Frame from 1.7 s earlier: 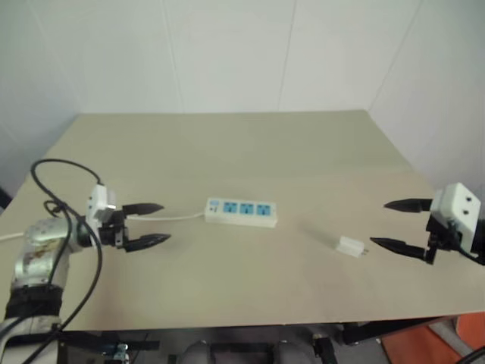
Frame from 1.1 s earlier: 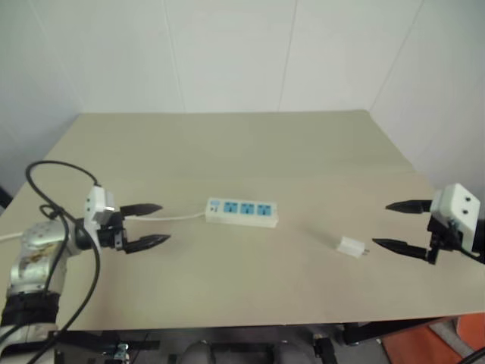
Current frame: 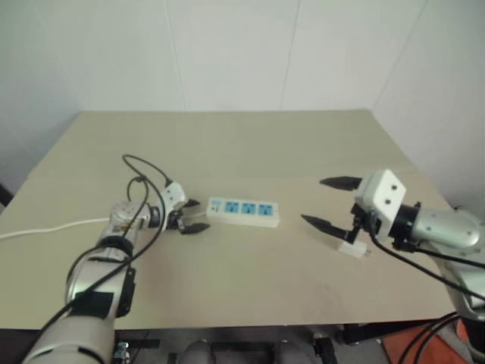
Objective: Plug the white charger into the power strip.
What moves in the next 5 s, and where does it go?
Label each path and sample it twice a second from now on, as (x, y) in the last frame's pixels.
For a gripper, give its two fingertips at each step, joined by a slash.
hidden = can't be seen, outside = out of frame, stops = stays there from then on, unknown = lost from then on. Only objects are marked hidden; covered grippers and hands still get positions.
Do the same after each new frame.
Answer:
white power strip: (242, 212) (242, 212) (238, 216) (241, 221) (244, 226) (247, 230) (247, 229) (246, 229) (246, 228) (245, 226) (248, 229)
left gripper: (201, 203)/(211, 225) (201, 210)/(208, 223) (198, 217)/(201, 223) (194, 213)/(198, 226) (190, 208)/(195, 229) (189, 204)/(196, 231) (198, 209)/(206, 235) (208, 213)/(216, 240) (216, 217)/(224, 243) (216, 217)/(225, 242) (219, 220)/(227, 244)
right gripper: (319, 182)/(300, 215) (311, 185)/(293, 217) (304, 187)/(286, 218) (302, 188)/(284, 218) (300, 189)/(283, 219) (299, 189)/(282, 219) (299, 187)/(282, 218) (300, 186)/(281, 216) (301, 186)/(281, 216) (303, 187)/(284, 217) (310, 193)/(294, 223)

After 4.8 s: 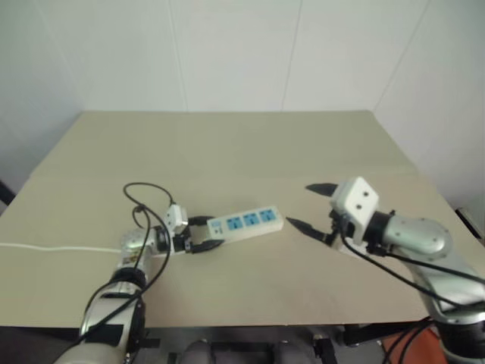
white power strip: (245, 225) (252, 236) (260, 246) (264, 253) (264, 253) (263, 252) (256, 249) (254, 248) stops
white charger: (352, 247) (352, 247) (352, 247) (352, 247) (352, 247) (342, 235) (286, 198) (255, 218) (236, 227) (236, 229) (239, 232)
left gripper: (216, 218)/(225, 240) (223, 224)/(229, 249) (229, 230)/(233, 258) (234, 234)/(235, 263) (235, 235)/(236, 264) (233, 234)/(234, 263) (227, 234)/(229, 262) (224, 233)/(229, 261) stops
right gripper: (305, 187)/(286, 218) (317, 200)/(306, 231) (330, 214)/(327, 244) (337, 225)/(340, 254) (339, 231)/(341, 253) (331, 226)/(331, 239) (280, 188)/(276, 201) (251, 205)/(246, 218) (232, 214)/(227, 227) (232, 217)/(227, 230) (235, 220)/(231, 232)

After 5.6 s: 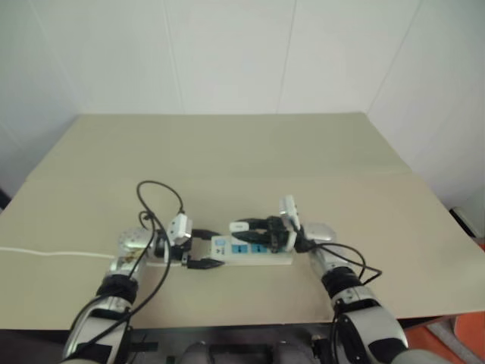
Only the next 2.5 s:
left gripper: (221, 234)/(225, 263) (221, 235)/(225, 263) (221, 237)/(225, 265) (216, 235)/(219, 264) (196, 229)/(198, 259) (176, 222)/(176, 254)
right gripper: (236, 221)/(231, 234) (236, 225)/(231, 238) (238, 225)/(234, 240) (254, 217)/(252, 242) (294, 205)/(293, 235) (334, 193)/(334, 229)

